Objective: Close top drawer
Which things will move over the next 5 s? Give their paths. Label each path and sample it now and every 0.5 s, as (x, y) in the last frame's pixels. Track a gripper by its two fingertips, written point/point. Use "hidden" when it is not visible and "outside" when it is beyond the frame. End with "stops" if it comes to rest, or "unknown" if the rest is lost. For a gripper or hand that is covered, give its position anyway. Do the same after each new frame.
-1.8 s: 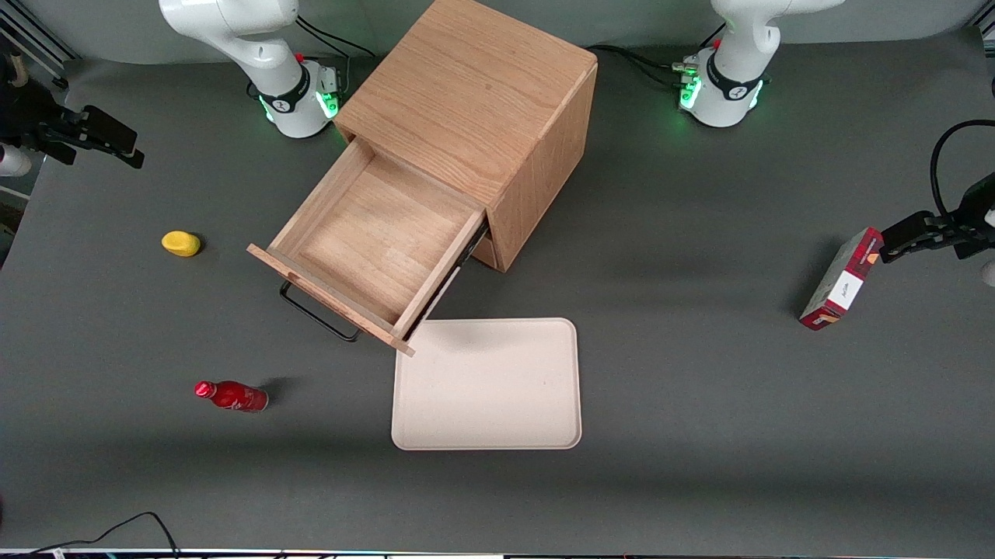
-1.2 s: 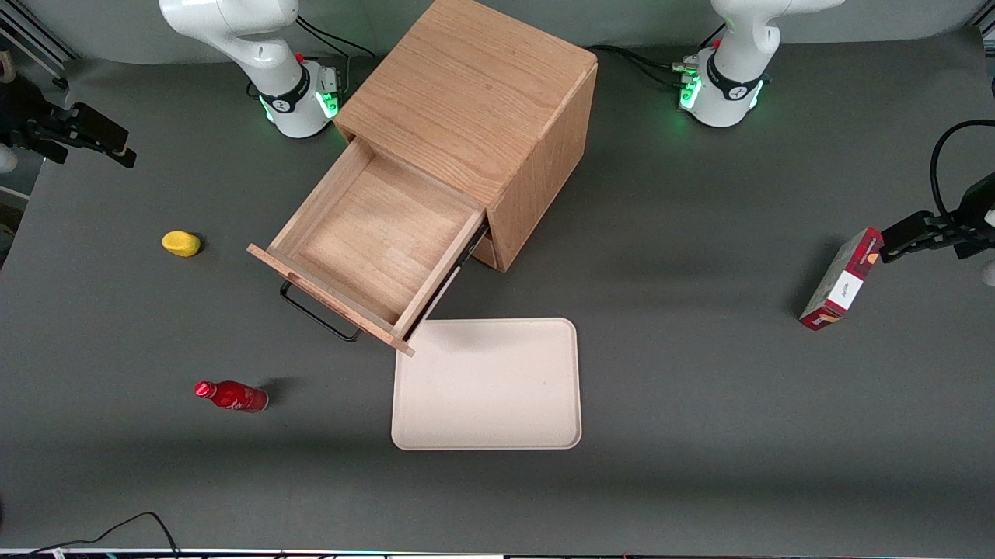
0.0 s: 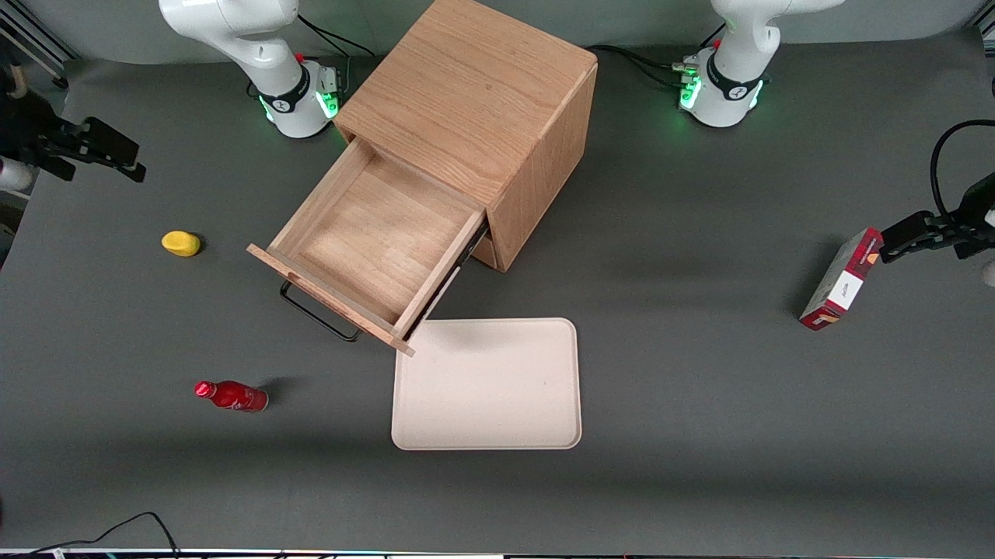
gripper: (79, 178)/(143, 178) (165, 230)/(230, 221) (181, 237)/(247, 222) (191, 265)/(243, 219) (212, 289)/(249, 234) (226, 309)/(260, 256) (262, 341)/(292, 294) (283, 347)/(312, 305) (290, 354)/(319, 314) (299, 354)/(328, 317) (303, 348)/(332, 313)

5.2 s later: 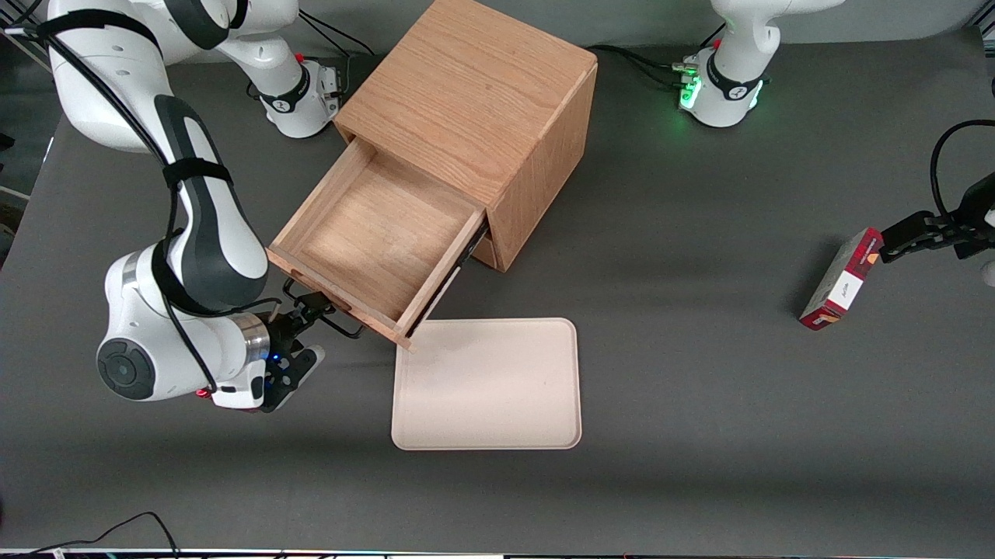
wooden top drawer: (379, 238) (390, 222) (399, 210) (409, 196) (422, 175) (434, 158) (443, 144) (449, 135) stops
gripper: (302, 343)/(332, 308) (307, 323)/(337, 290) (315, 308)/(345, 276) (322, 285)/(353, 254) (342, 261)/(376, 232) (351, 237)/(384, 209) (365, 218)/(398, 190) (372, 212)/(407, 186) (373, 213)/(408, 185) (331, 223)/(377, 193) (187, 146)/(256, 140)

